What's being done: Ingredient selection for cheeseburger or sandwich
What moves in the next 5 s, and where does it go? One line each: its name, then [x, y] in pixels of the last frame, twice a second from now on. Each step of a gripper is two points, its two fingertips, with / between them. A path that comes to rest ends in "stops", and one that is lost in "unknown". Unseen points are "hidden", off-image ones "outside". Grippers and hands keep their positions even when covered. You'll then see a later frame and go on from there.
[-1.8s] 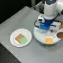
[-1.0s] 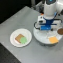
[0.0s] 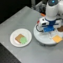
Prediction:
red tomato slice: [40, 22] [39, 24] [38, 24] [38, 25] stops
yellow cheese slice: [57, 39] [59, 38] [59, 37] stops
brown burger patty: [61, 29] [60, 27] [60, 26] stops
gripper: [45, 32]/[53, 30] [45, 32]/[53, 30] [44, 33]/[51, 30] [44, 33]/[51, 30] [44, 33]/[51, 30] [45, 31]/[52, 28] [44, 30]/[52, 28] [40, 26]/[49, 26] [40, 21]/[49, 24] [37, 19]/[45, 22] [36, 17]/[43, 18]

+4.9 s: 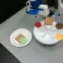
gripper: [36, 17]/[43, 19] [36, 17]/[42, 18] [35, 17]/[41, 17] [34, 18]/[40, 17] [35, 18]/[39, 17] [35, 19]/[38, 17] [34, 21]/[38, 18] [35, 22]/[38, 19] [36, 23]/[38, 20] [36, 23]/[38, 20] [36, 23]/[38, 20]

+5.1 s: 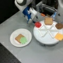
red tomato slice: [38, 25] [38, 25] [38, 25] [38, 25] [38, 25] [38, 25] [37, 24] [35, 22] [33, 22] [30, 23] [28, 25]
gripper: [36, 23]/[38, 20] [36, 24]/[38, 21] [36, 24]/[38, 21] [36, 24]/[39, 21] [36, 24]/[39, 22] [37, 24]/[38, 23] [37, 23]/[37, 23] [36, 21]/[36, 21] [32, 20]/[32, 20] [29, 21]/[29, 21] [27, 23]/[27, 22]

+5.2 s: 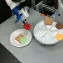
red tomato slice: [27, 26] [22, 32] [18, 35] [18, 37] [19, 37] [20, 36] [20, 36] [20, 36] stops
gripper: [26, 25]/[27, 25] [21, 30]/[21, 30] [17, 34]/[17, 34] [17, 36]/[17, 36] [18, 35]/[18, 35] [19, 34]/[19, 34] [19, 34]/[20, 34] [20, 34]/[20, 34] stops

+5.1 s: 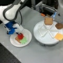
red tomato slice: [20, 36] [21, 37] [23, 40] [24, 41] stops
gripper: [20, 35]/[20, 35] [19, 35]/[20, 35] [19, 35]/[20, 35] [17, 35]/[22, 35] [17, 35]/[22, 35] [16, 32]/[21, 32] [18, 28]/[23, 27] [22, 24]/[27, 24] [24, 21]/[30, 23] [30, 20]/[36, 22] [37, 20]/[45, 22]

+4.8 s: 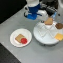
gripper: [35, 20]/[42, 22] [41, 20]/[48, 22] [42, 21]/[50, 24] [43, 22]/[51, 25] [44, 24]/[51, 27] [43, 24]/[51, 28] [43, 25]/[51, 28] [44, 26]/[52, 30] [44, 27]/[52, 31] [44, 27]/[52, 31] [45, 28]/[52, 32]

